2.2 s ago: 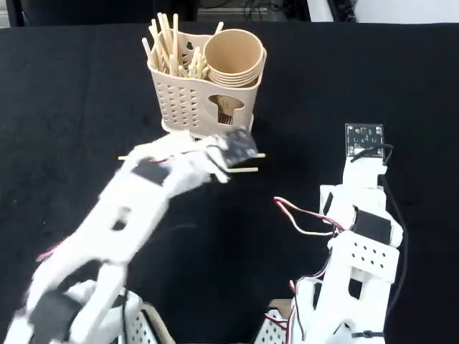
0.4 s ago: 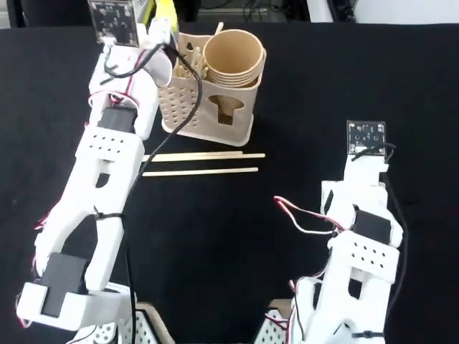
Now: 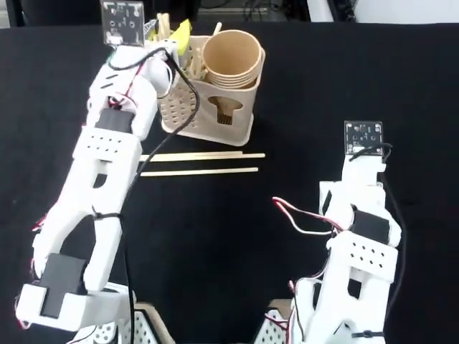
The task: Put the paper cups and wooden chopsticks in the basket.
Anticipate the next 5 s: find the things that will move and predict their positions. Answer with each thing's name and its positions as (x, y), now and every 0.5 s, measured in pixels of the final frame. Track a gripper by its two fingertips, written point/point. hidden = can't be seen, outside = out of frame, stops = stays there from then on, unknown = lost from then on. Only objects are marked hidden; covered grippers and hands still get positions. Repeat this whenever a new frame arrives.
wooden chopstick: (195, 172) (195, 172) (195, 172) (195, 172) (195, 172) (194, 170) (191, 168) hidden (85, 13) (119, 6) (149, 30)
wooden chopstick: (202, 158) (202, 158) (202, 158) (202, 158) (202, 158) (202, 159) (201, 163) hidden (82, 9) (115, 3) (146, 27)
left gripper: (158, 19)/(188, 19) (120, 61)/(156, 62) (164, 191)/(169, 217) (191, 170)/(197, 194) (209, 157)/(214, 179) (212, 158)/(216, 174) (204, 165)/(205, 171) (160, 127)/(164, 130) (81, 20)/(91, 19) (90, 0)/(98, 0) (123, 0)/(132, 0)

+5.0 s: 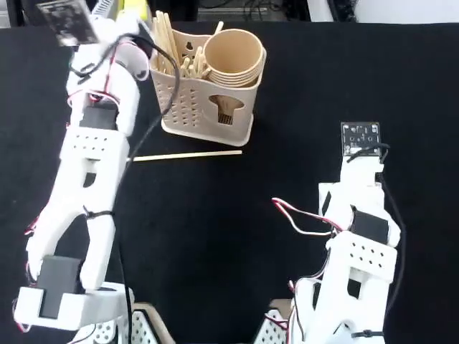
wooden chopstick: (149, 30) (156, 49) (164, 69) (168, 68) stops
wooden chopstick: (146, 27) (156, 47) (165, 66) (170, 66) stops
left gripper: (123, 0)/(132, 0) (134, 28)/(155, 29) (144, 55)/(178, 59) (129, 65)/(169, 72) (134, 168)/(150, 191) (172, 179)/(179, 205) (198, 157)/(204, 181) (207, 150)/(214, 171) (207, 150)/(214, 171) (211, 154)/(212, 174) (174, 153)/(185, 165)

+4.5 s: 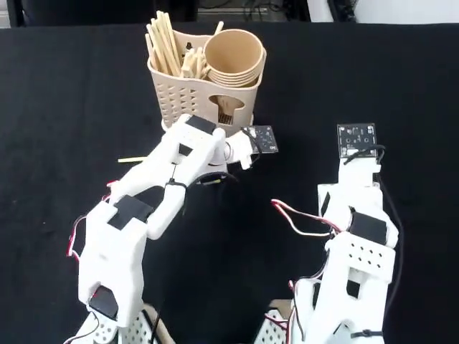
wooden chopstick: (180, 156) (180, 156) (180, 156) (180, 156) (180, 156) (180, 156) (180, 156) (180, 156) (180, 156) (181, 166) (181, 166)
left gripper: (211, 154)/(212, 174) (174, 153)/(185, 165) (137, 153)/(158, 156) (128, 155)/(155, 151) (132, 165)/(156, 164) (123, 143)/(149, 129) (130, 156)/(155, 149) (125, 140)/(151, 128) (132, 152)/(155, 145) (132, 168)/(154, 166) (148, 174)/(169, 182)

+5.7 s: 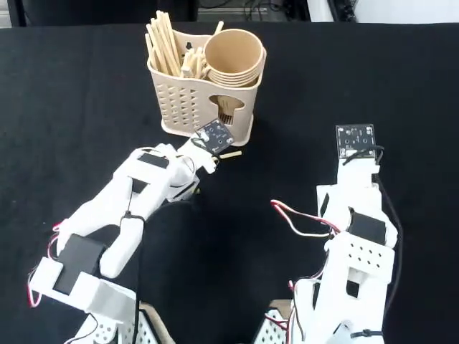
left gripper: (179, 174)/(196, 191) (169, 180)/(180, 188) (162, 171)/(181, 173) (159, 167)/(180, 164) (150, 181)/(166, 180) (147, 166)/(165, 160) (146, 159)/(166, 150) (144, 175)/(162, 170) (157, 174)/(175, 173) (184, 155)/(202, 154) (184, 168)/(203, 167)

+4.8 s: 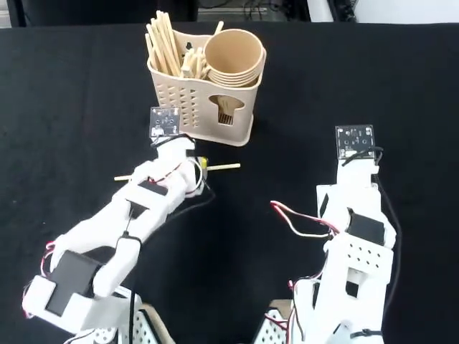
left gripper: (186, 160)/(206, 159) (181, 179)/(198, 180) (178, 165)/(196, 166) (179, 168)/(193, 171) (179, 176)/(189, 179) (178, 183)/(191, 188) (185, 184)/(198, 196) (206, 177)/(214, 197) (224, 167)/(228, 186) (228, 163)/(231, 182) (229, 164)/(233, 178)
right gripper: (341, 193)/(349, 193) (341, 193)/(349, 193) (336, 196)/(343, 196) (327, 199)/(334, 199) (318, 198)/(326, 197) (321, 199)/(328, 198) (324, 201)/(331, 201) stops

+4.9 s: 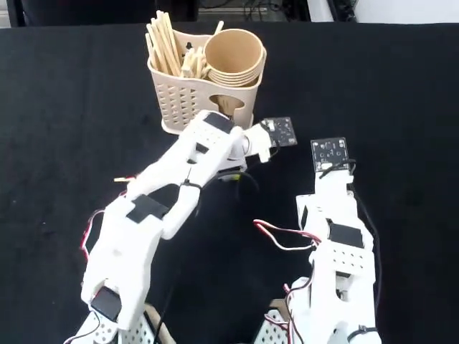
wooden chopstick: (177, 176) (176, 175) (162, 183) hidden (113, 30) (131, 32) (152, 41) (171, 61) (173, 65) stops
left gripper: (229, 162)/(234, 178) (228, 170)/(229, 176) (224, 166)/(226, 172) (171, 152)/(174, 158) (91, 25)/(99, 26) (93, 0)/(103, 0) (122, 9)/(136, 8) (157, 31)/(186, 29) (130, 40)/(148, 38) (124, 121)/(132, 121) (115, 193)/(121, 194)
right gripper: (322, 204)/(329, 204) (322, 204)/(329, 204) (322, 204)/(329, 204) (323, 201)/(331, 201) (324, 200)/(331, 200) (324, 200)/(331, 200) (324, 199)/(331, 199) (324, 199)/(331, 199) (323, 199)/(330, 199) (306, 211)/(313, 211) (299, 218)/(306, 217)

